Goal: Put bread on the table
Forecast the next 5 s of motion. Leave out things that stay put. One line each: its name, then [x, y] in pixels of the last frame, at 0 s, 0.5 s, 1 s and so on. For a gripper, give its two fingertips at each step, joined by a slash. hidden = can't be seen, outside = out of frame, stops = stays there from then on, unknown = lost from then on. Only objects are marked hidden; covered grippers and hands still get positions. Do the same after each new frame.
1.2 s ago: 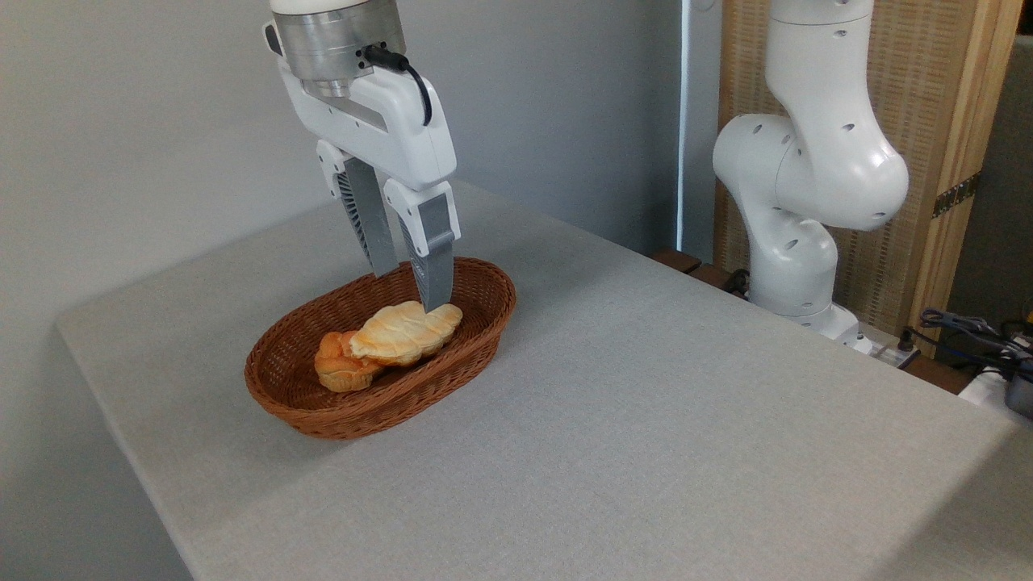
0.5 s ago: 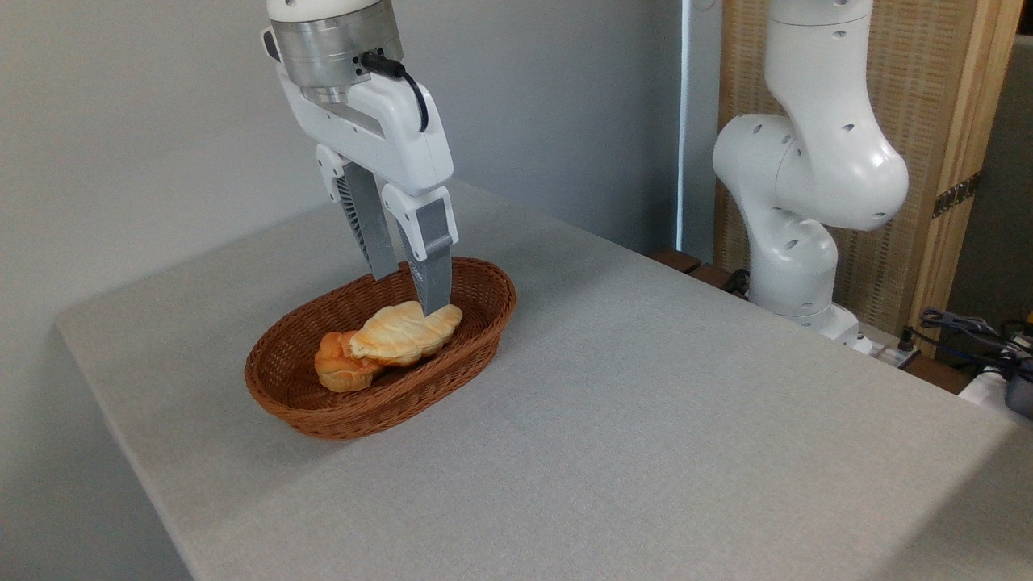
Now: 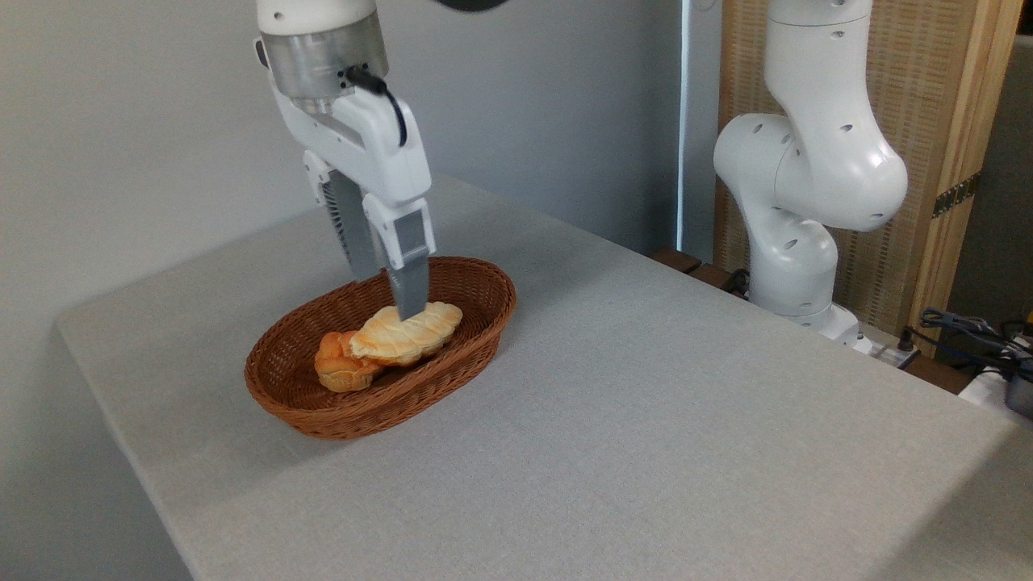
long braided bread loaf: [403, 334] [403, 334] [403, 334] [407, 335] [407, 336] [393, 323] [413, 315] [471, 315] [485, 405] [499, 496] [507, 550]
robot gripper: [368, 278]/[412, 316] [376, 286]/[418, 324] [381, 310]/[420, 345] [385, 321]/[422, 358] [386, 324]/[420, 360] [376, 311]/[402, 339] [399, 303]/[420, 328] [457, 303]/[478, 331] [451, 299]/[481, 333] [444, 295]/[484, 336] [420, 279]/[466, 322]

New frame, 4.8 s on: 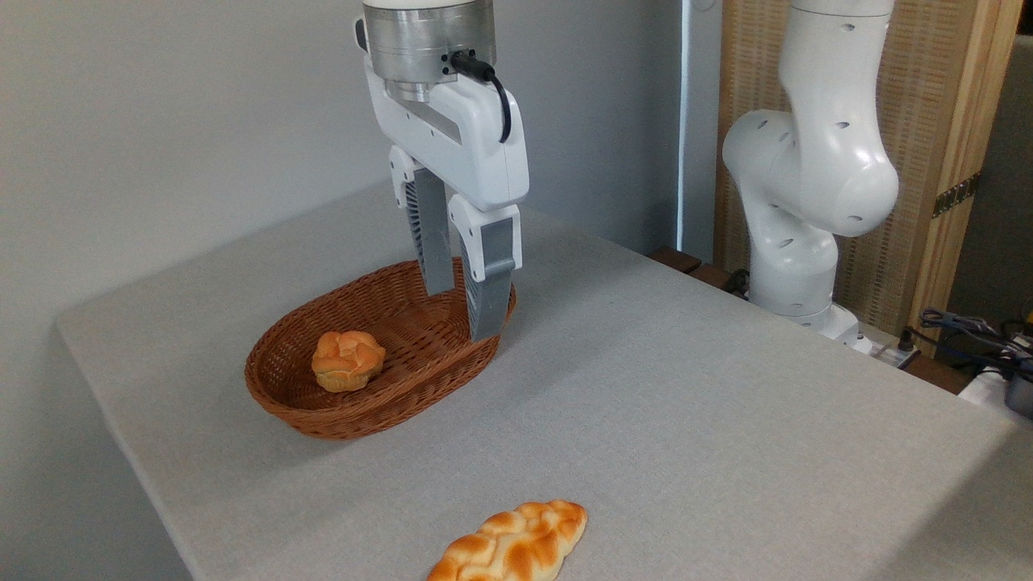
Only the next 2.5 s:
robot gripper: [441, 292]/[486, 337] [389, 260]/[436, 300] [382, 256]/[430, 295] [391, 261]/[441, 301] stops

